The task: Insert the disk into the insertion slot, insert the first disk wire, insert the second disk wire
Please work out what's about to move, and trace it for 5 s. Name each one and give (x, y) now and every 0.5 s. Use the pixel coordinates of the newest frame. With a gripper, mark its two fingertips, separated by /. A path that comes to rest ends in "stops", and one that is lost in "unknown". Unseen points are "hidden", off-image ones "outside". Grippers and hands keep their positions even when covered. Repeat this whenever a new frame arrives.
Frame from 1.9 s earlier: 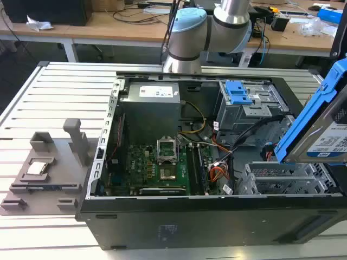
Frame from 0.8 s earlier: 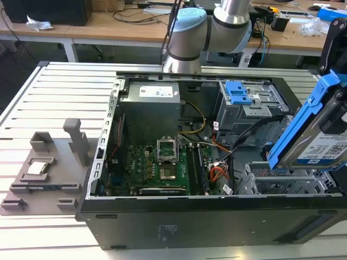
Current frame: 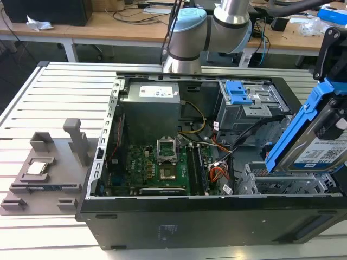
hard disk in blue caddy: (325, 131) (323, 134) (319, 136) (314, 137) (310, 137) (306, 137) (302, 139) (299, 141) (298, 144) (296, 146) (294, 148)
gripper: (314, 119)/(325, 134) (312, 122)/(322, 137) (308, 124)/(319, 139) (303, 125)/(313, 139) (299, 124)/(308, 138) (295, 127)/(304, 140) (292, 128)/(300, 141) (289, 131)/(297, 144) (287, 134)/(295, 147) (286, 137)/(293, 150) (285, 138)/(292, 151)

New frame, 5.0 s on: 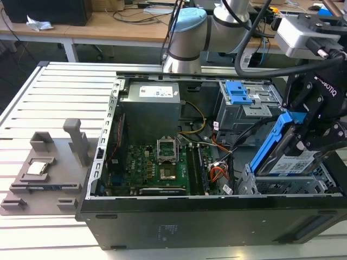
hard disk in blue caddy: (294, 148) (293, 149) (293, 150) (292, 151) (291, 152) (279, 173) (274, 181) stops
gripper: (285, 138)/(292, 151) (284, 139)/(291, 153) (283, 141)/(290, 154) (282, 142)/(289, 155) (282, 142)/(289, 155) (281, 140)/(290, 157) (281, 140)/(290, 157) (284, 147)/(286, 151) (285, 149)/(285, 149) stops

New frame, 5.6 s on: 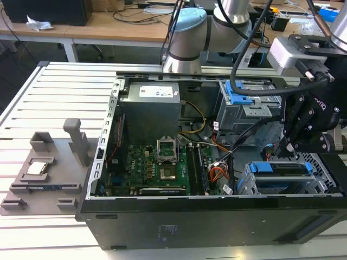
gripper: (283, 153)/(283, 153) (289, 155)/(289, 155) (292, 157)/(292, 157) (295, 158)/(296, 158) (296, 158)/(296, 158) (296, 158)/(296, 158) (296, 158)/(297, 158) (294, 153)/(299, 163) (289, 145)/(294, 154) (289, 136)/(294, 144) (292, 133)/(297, 141)

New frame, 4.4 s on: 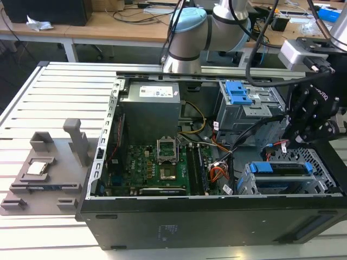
red and black disk power wire: (285, 142) (285, 142) (285, 142) (285, 142) (286, 142) (288, 142) (288, 142) (286, 143) (283, 144) (283, 152) (281, 154)
gripper: (288, 137)/(293, 146) (291, 133)/(296, 141) (294, 132)/(299, 140) (296, 134)/(302, 142) (298, 136)/(304, 143) (298, 136)/(304, 143) (300, 139)/(302, 141) (298, 139)/(300, 142) (293, 142)/(295, 144) (297, 153)/(299, 156) (290, 157)/(292, 160)

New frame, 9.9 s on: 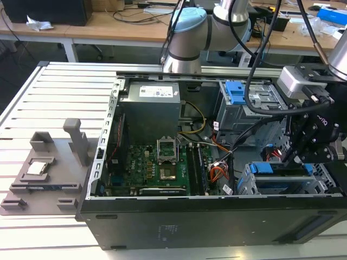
gripper: (289, 162)/(291, 165) (290, 158)/(294, 165) (296, 150)/(299, 155) (299, 150)/(299, 150) (299, 150)/(300, 150) (289, 142)/(295, 151) (273, 139)/(278, 147) (265, 140)/(270, 148) (264, 142)/(269, 149) (263, 146)/(269, 153) (264, 149)/(270, 156)

